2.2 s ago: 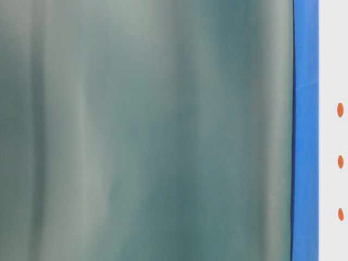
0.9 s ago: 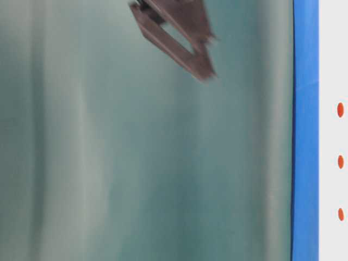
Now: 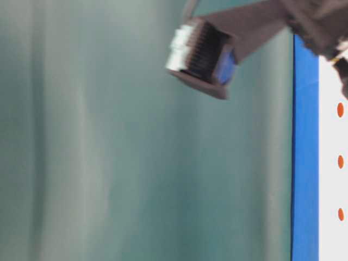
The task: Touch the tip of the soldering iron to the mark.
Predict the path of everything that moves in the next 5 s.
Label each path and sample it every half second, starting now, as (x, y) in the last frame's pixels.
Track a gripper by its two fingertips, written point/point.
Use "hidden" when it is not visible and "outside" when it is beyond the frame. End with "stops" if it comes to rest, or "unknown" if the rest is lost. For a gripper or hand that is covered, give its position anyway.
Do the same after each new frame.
red-handled soldering iron: hidden hidden hidden hidden (237, 135) (234, 129) (230, 124) (224, 120) (236, 105) (255, 86) (254, 86)
black robot gripper: outside outside outside outside (256, 107)/(251, 110) (249, 105)/(244, 109) (243, 104)/(237, 107) (236, 103)/(232, 106) (246, 88)/(242, 91) (263, 67)/(258, 71) (262, 67)/(257, 71)

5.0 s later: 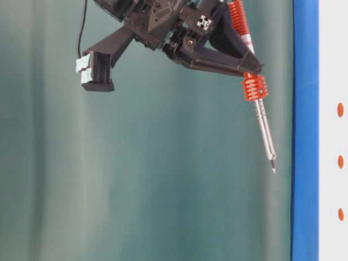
red-handled soldering iron: (254, 86) (265, 98) (294, 115) (317, 128) (320, 128) (320, 128) (321, 128) (296, 130) (273, 117) (264, 94) (256, 71)
black robot gripper: (262, 67)/(257, 71) (273, 79)/(268, 83) (301, 96)/(296, 100) (324, 110)/(318, 113) (328, 109)/(322, 113) (329, 109)/(324, 112) (331, 109)/(325, 112) (305, 111)/(299, 114) (281, 99)/(275, 102) (272, 75)/(267, 79) (264, 52)/(259, 56)

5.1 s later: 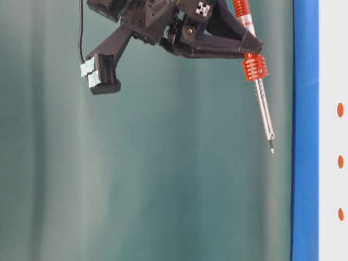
red-handled soldering iron: (254, 66) (255, 65) (255, 65) (276, 70) (306, 76) (316, 78) (317, 78) (318, 78) (318, 78) (268, 76) (238, 74)
black robot gripper: (262, 47)/(257, 51) (263, 45)/(258, 48) (263, 45)/(258, 48) (284, 50)/(278, 54) (313, 56)/(307, 60) (324, 58)/(318, 61) (325, 57)/(319, 61) (326, 57)/(320, 61) (326, 57)/(320, 61) (275, 57)/(270, 61) (245, 55)/(240, 59)

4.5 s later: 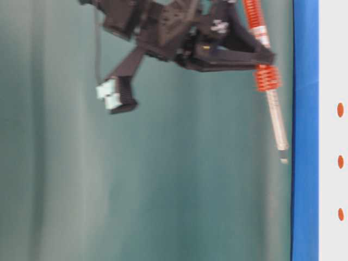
red-handled soldering iron: (268, 76) (237, 74) (227, 45) (229, 18) (229, 12) (231, 13) (262, 18) (291, 22) (310, 25) (314, 26) (314, 26)
black robot gripper: (275, 57)/(269, 61) (245, 55)/(240, 59) (234, 25)/(229, 29) (235, 3)/(230, 5) (236, 0)/(231, 1) (237, 0)/(232, 1) (267, 0)/(262, 3) (297, 3)/(291, 7) (317, 5)/(311, 9) (321, 6)/(315, 10) (321, 6)/(315, 11)

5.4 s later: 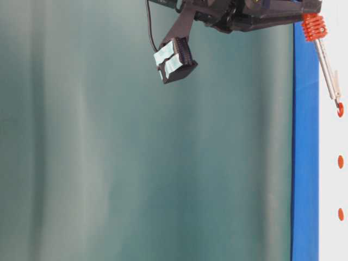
red-handled soldering iron: (314, 27) (277, 25) (238, 23) (238, 18) (264, 11) (294, 48) (310, 138) (324, 190) hidden hidden hidden
black robot gripper: (321, 7)/(315, 11) (285, 5)/(279, 9) (247, 3)/(241, 7) (243, 0)/(237, 3) outside outside (333, 103)/(324, 107) (347, 159)/(338, 162) outside outside outside

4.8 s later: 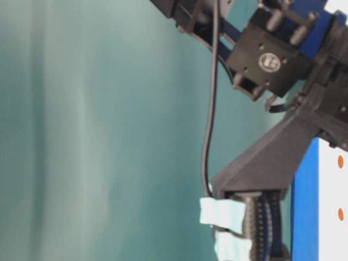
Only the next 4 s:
black robot gripper: outside outside outside (310, 145)/(303, 145) (278, 129)/(272, 129) (200, 48)/(190, 54) outside outside outside

